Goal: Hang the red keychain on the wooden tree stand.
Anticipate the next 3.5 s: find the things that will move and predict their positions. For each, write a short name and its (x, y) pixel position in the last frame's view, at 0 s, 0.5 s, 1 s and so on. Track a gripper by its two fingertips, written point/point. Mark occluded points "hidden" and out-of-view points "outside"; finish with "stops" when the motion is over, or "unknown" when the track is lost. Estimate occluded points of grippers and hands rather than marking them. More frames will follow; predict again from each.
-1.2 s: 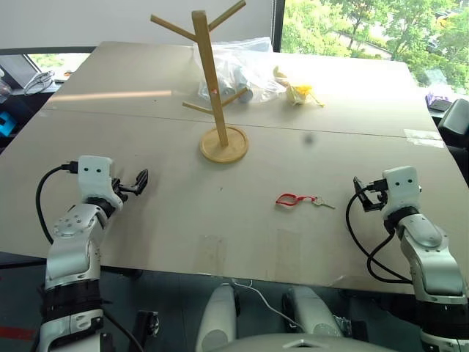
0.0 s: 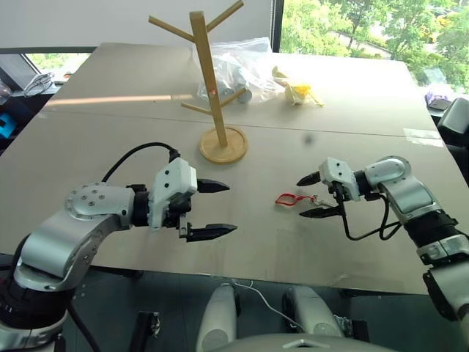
red keychain with key: (303, 201) (303, 201) (280, 170) (254, 143) (230, 118) (218, 109) (216, 108) (213, 106)
left gripper: (230, 188)/(237, 227) (232, 191)/(239, 230) (213, 172)/(231, 203) (191, 150)/(214, 172) (170, 127)/(196, 142) (161, 118)/(188, 130) (160, 117)/(187, 129) (152, 117)/(181, 130)
right gripper: (296, 185)/(299, 214) (299, 195)/(299, 205) (286, 169)/(285, 172) (263, 140)/(261, 144) (239, 114)/(236, 119) (233, 107)/(228, 115) (246, 111)/(234, 129) (273, 116)/(256, 149)

